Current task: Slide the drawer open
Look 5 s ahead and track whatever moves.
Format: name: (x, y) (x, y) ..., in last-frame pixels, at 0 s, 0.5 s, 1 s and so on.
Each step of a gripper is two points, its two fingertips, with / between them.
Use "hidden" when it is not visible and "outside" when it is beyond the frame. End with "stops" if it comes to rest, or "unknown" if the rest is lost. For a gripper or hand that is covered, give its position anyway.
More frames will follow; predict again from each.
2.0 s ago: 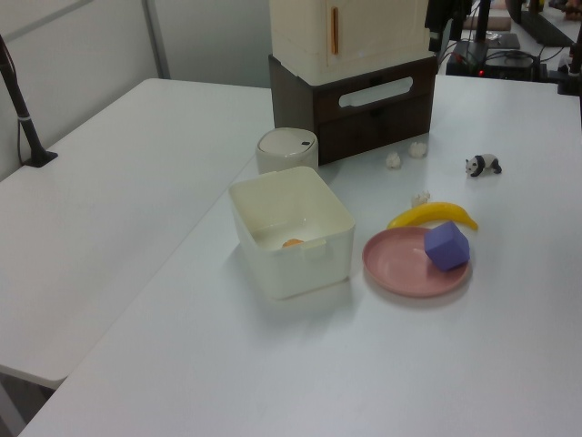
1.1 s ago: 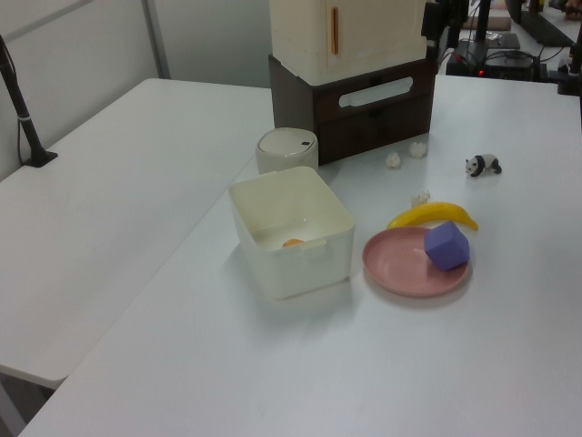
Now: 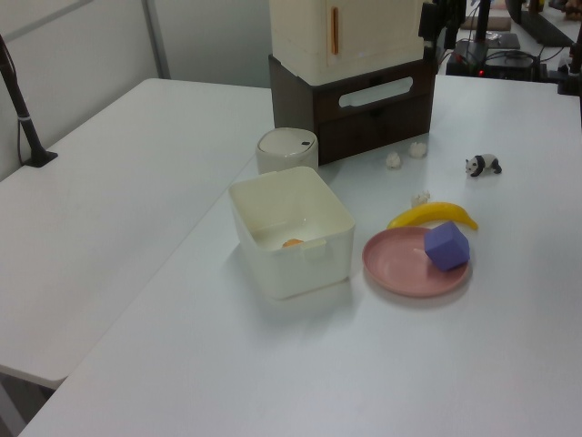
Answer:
gripper: (449, 49)/(429, 59) (448, 49)/(429, 59) (448, 49)/(429, 59) (448, 49)/(429, 59) (448, 49)/(429, 59) (436, 55)/(422, 69) (417, 82)/(413, 104) (410, 81)/(417, 103) (397, 84)/(417, 103) (392, 91)/(411, 111) (392, 90)/(411, 110)

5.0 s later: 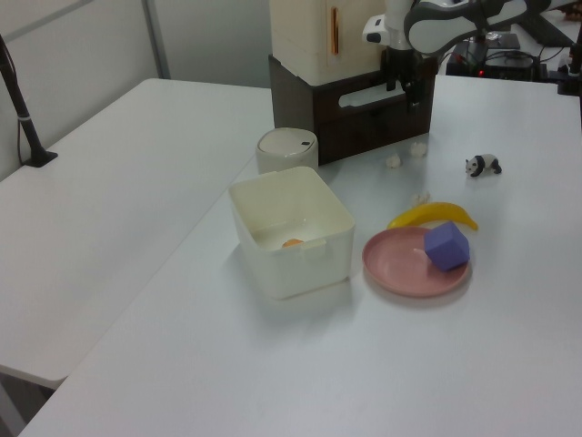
brown drawer with white handle: (371, 88) (371, 88) (375, 92) (380, 96) (387, 104) stops
gripper: (392, 90)/(411, 110) (391, 96)/(408, 116) (395, 103)/(413, 122) (404, 108)/(422, 125) (413, 113)/(433, 126) (417, 100)/(437, 113) (436, 66)/(436, 81) (446, 38)/(432, 51) stops

